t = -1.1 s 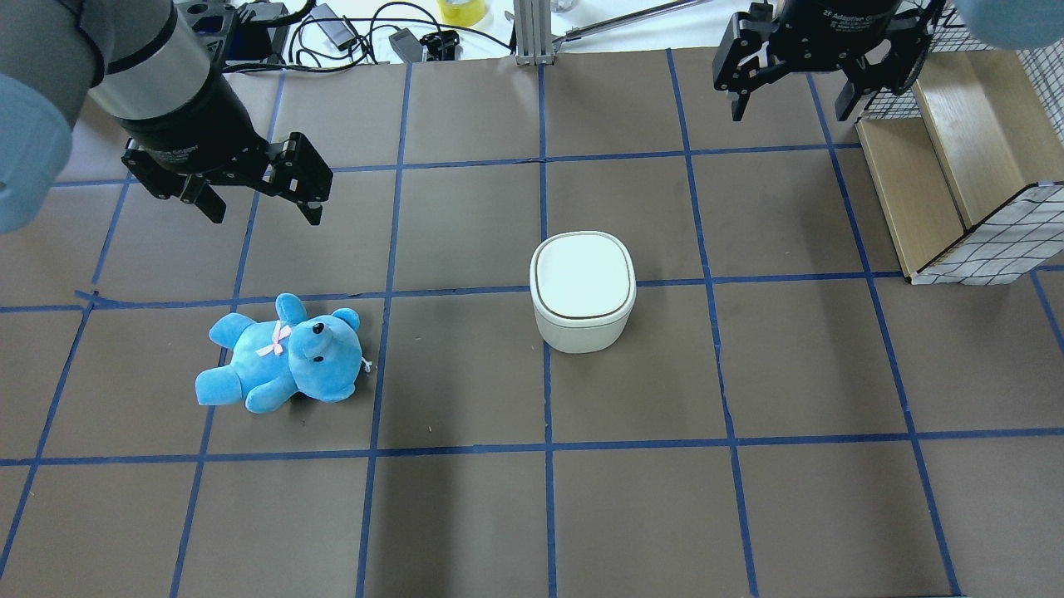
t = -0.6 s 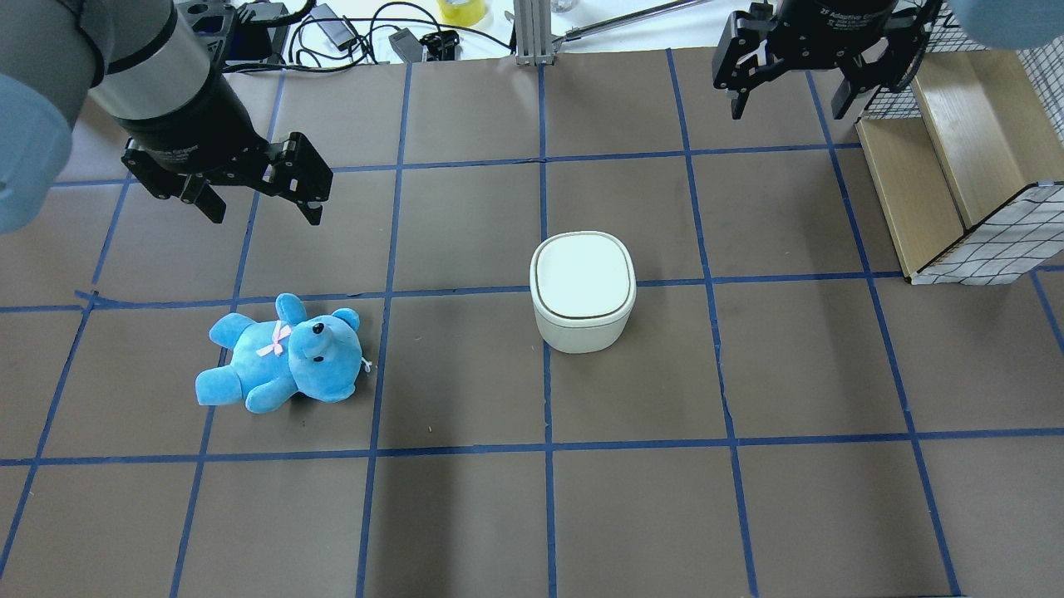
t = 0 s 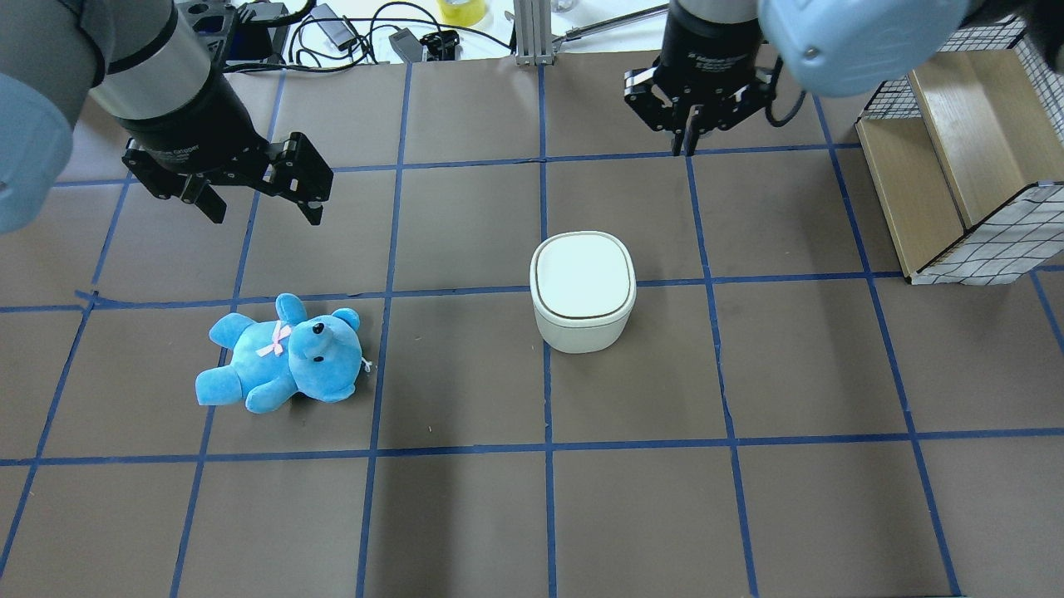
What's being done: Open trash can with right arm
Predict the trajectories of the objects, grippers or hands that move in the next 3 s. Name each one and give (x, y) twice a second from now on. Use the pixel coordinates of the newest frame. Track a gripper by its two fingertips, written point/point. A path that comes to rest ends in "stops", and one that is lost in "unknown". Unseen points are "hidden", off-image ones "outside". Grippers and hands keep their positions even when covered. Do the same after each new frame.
white trash can lid: (582, 274) (582, 274) (582, 274) (582, 275) (578, 273) (570, 266) (561, 260)
robot's right gripper: (677, 150)/(695, 150) (627, 222)/(627, 222) (623, 266)/(623, 266) (613, 280)/(613, 280) (612, 277)/(612, 277) (619, 201)/(663, 202) (683, 122)/(776, 125)

